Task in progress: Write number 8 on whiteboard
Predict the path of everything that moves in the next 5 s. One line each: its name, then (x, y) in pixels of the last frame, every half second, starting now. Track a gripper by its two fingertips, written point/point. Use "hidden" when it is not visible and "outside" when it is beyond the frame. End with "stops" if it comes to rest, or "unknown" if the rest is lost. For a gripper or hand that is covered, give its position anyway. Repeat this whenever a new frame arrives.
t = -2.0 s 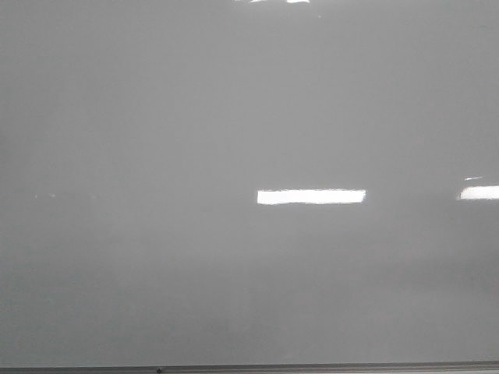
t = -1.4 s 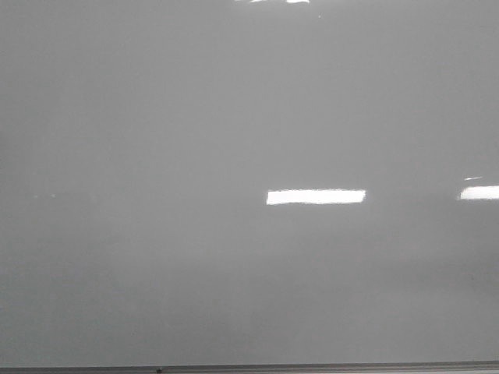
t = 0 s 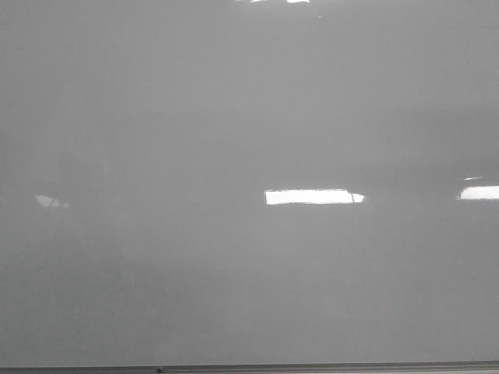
black whiteboard marker with red attachment: hidden hidden hidden hidden hidden hidden (6, 144) (101, 137) (109, 140) (117, 142) (116, 144)
robot's left gripper: outside outside outside outside outside outside outside (118, 193)/(114, 198) (139, 191)/(135, 196) stops
robot's right gripper: outside outside outside outside outside outside outside outside (252, 42)/(274, 60) (118, 79)/(157, 93) (126, 101)/(140, 106)

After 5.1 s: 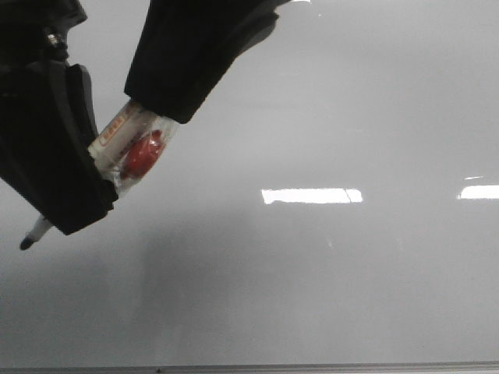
black whiteboard marker with red attachment: (115, 144) (244, 111) (244, 97) (245, 84) (243, 102) (226, 152) (194, 180) (195, 122) (185, 36) (120, 35) (66, 48)
robot's left gripper: (140, 190)/(133, 198) (144, 152)/(139, 157) (43, 98)/(43, 98) outside outside outside outside outside outside outside (80, 61)/(69, 80)
robot's right gripper: (126, 101)/(140, 106) (262, 69)/(269, 76) (346, 64)/(356, 69) (280, 54)/(293, 60) (229, 94)/(242, 97) (293, 160)/(307, 161) (201, 177)/(216, 177) (293, 76)/(306, 81) (219, 31)/(233, 35) (189, 14)/(189, 6) outside

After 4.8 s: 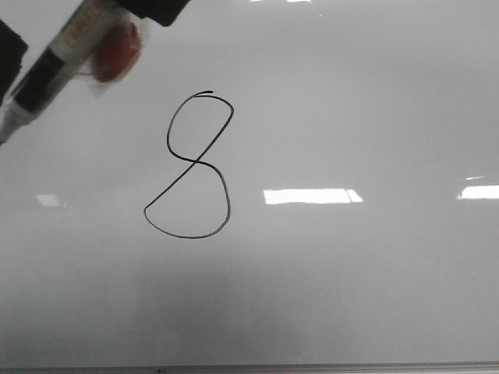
black whiteboard marker with red attachment: (70, 48) (58, 48) (59, 50) hidden hidden hidden hidden hidden hidden hidden hidden
robot's left gripper: (49, 41)/(38, 56) (87, 68)/(81, 79) (85, 70)/(81, 78) (41, 133)/(49, 132) outside outside/(4, 164) outside/(9, 167) outside/(15, 146) outside outside outside

